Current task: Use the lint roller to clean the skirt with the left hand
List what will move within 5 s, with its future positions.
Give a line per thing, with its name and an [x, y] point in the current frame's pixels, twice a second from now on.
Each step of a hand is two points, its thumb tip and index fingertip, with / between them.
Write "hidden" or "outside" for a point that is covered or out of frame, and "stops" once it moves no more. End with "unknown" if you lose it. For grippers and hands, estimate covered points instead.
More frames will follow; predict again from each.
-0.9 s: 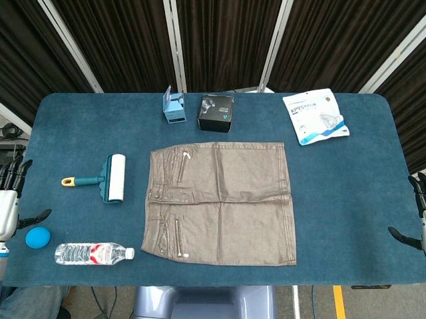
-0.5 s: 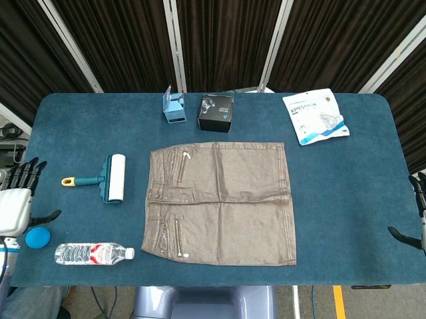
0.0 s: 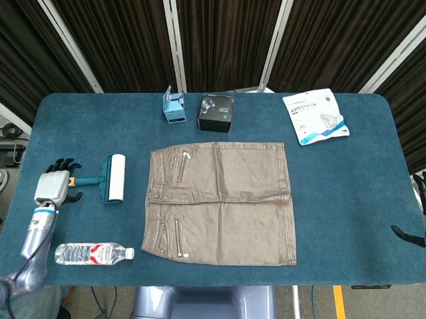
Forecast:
teal lint roller: [102, 179] [102, 179] [103, 178] [114, 171] [154, 172] [173, 176] [196, 184] [222, 195] [208, 189] [173, 179] [151, 171]
left robot hand: [82, 193]/[81, 166] [96, 189]/[97, 169] [97, 184]/[97, 173] [104, 178]/[108, 164] [149, 175]/[153, 160] [171, 177]/[175, 163] [194, 183]/[191, 161] [220, 194]/[216, 169] [204, 187]/[202, 163] [169, 178]/[163, 155] [147, 171]/[139, 148]
right robot hand: [391, 226]/[413, 175] [393, 225]/[415, 174] [391, 225]/[413, 175] [391, 225]/[413, 175] [396, 224]/[421, 174] [401, 223]/[425, 174] [405, 222]/[425, 174] [407, 222]/[425, 174] [409, 223]/[425, 175] [403, 224]/[425, 175] [397, 225]/[423, 174]

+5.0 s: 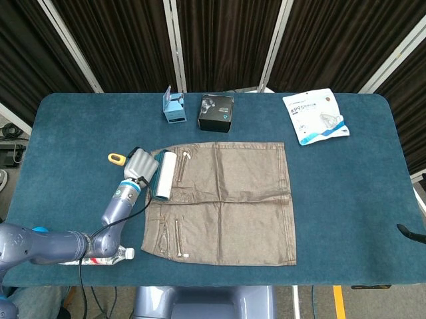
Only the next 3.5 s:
teal lint roller: [151, 171] [180, 180] [216, 194] [206, 189] [162, 175] [125, 171] [108, 176] [107, 177]
left robot hand: [147, 171]/[139, 148] [176, 181]/[169, 156] [212, 193]/[208, 169] [204, 189]/[201, 165] [160, 177]/[153, 152] [122, 174]/[112, 148] [105, 179]/[103, 146] [86, 188]/[85, 140]
right robot hand: [397, 225]/[423, 174] [403, 223]/[425, 174] [407, 223]/[425, 174] [407, 223]/[425, 175] [406, 224]/[425, 175] [399, 225]/[425, 175] [394, 227]/[419, 176] [390, 230]/[413, 178]

